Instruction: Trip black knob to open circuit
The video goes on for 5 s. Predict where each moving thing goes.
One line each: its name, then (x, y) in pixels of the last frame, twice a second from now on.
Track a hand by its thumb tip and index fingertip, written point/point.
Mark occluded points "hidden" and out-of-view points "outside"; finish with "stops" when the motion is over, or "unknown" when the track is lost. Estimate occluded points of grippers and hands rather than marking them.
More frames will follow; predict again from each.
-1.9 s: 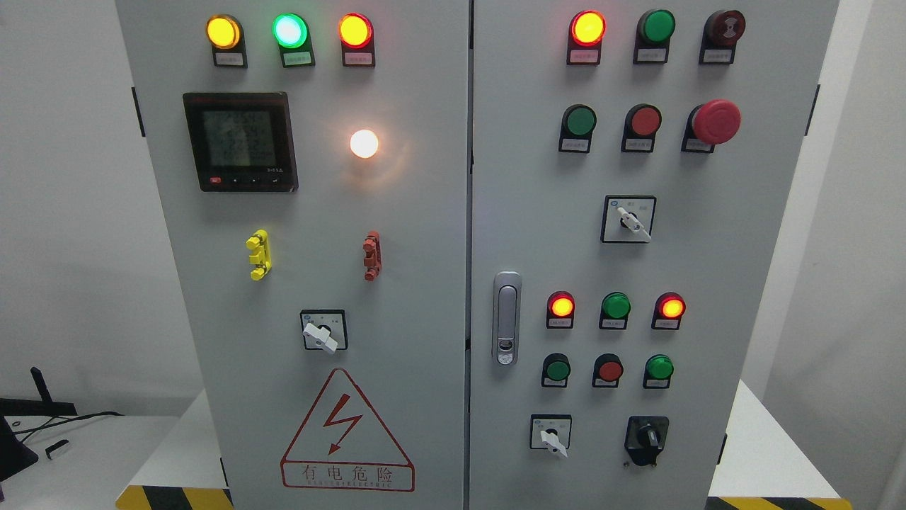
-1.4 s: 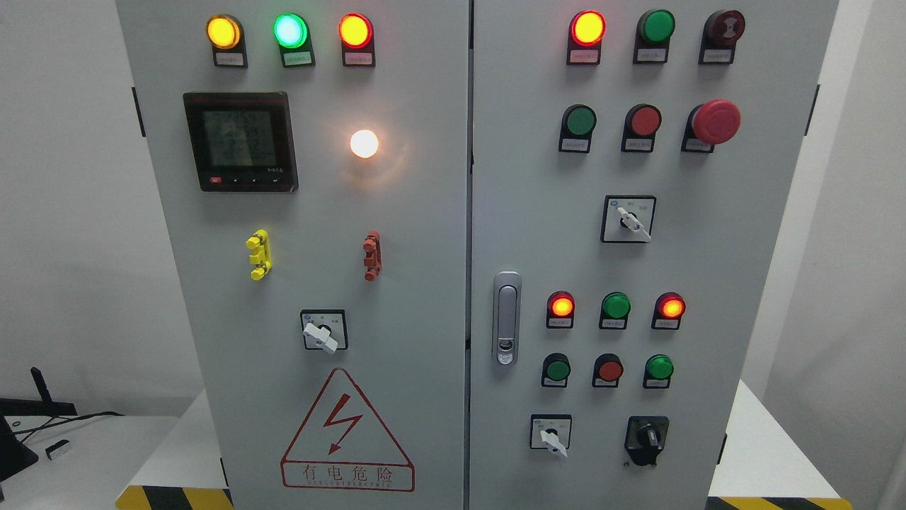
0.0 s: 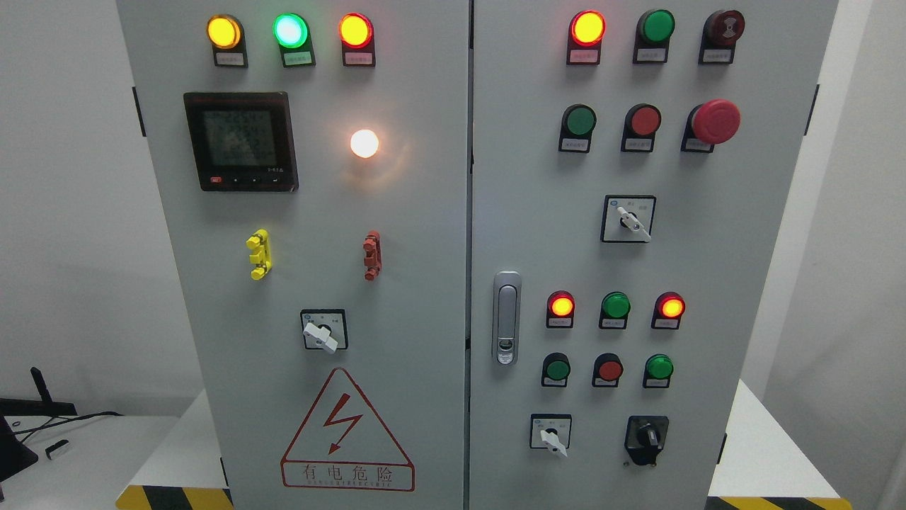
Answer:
grey five-fingered robot hand: outside outside outside outside outside (709, 504)/(723, 489) (698, 496)/(711, 481) (683, 485)/(696, 472) (669, 474)/(680, 463) (656, 468)/(668, 457) (650, 465)/(662, 456)

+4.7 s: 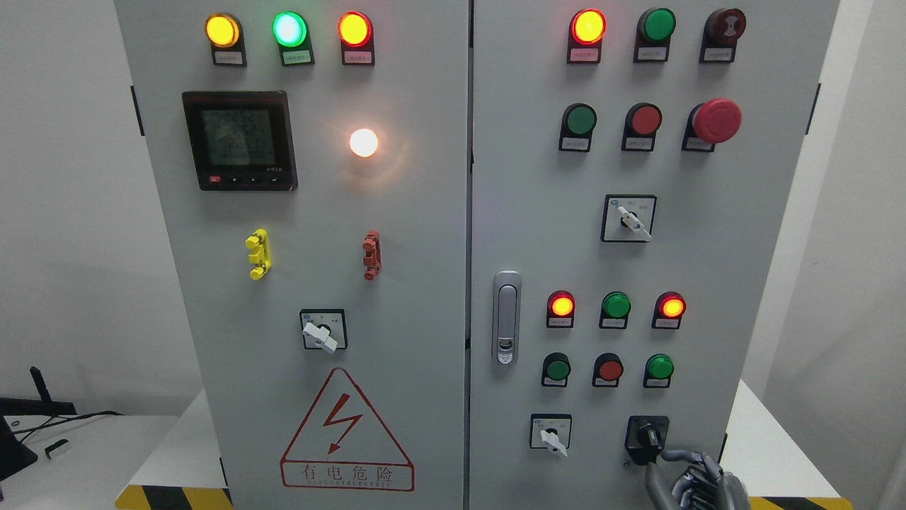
grey five-fingered robot hand: (651, 466)/(662, 455) (650, 465)/(661, 456) (649, 463)/(660, 455) (647, 462)/(658, 452) (643, 461)/(656, 452) (641, 459)/(653, 452) (634, 458)/(648, 451) (627, 456)/(642, 451) (621, 457)/(638, 452) stops

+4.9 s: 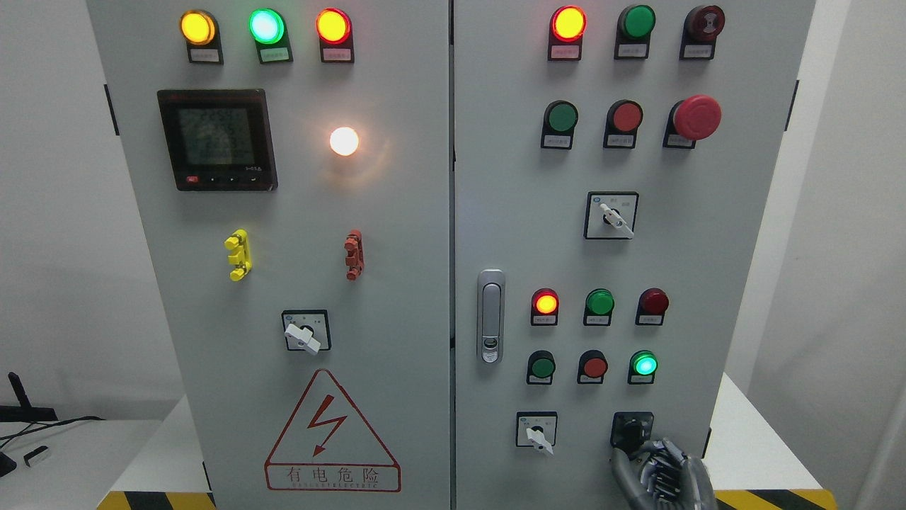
grey five-fingered robot hand: (617, 452)/(633, 455) (618, 450)/(634, 453) (619, 449)/(634, 452) (620, 449)/(634, 452) (628, 446)/(638, 443) (634, 447)/(643, 442) (638, 449)/(648, 443) (647, 458)/(657, 451) (658, 472)/(668, 463) outside outside

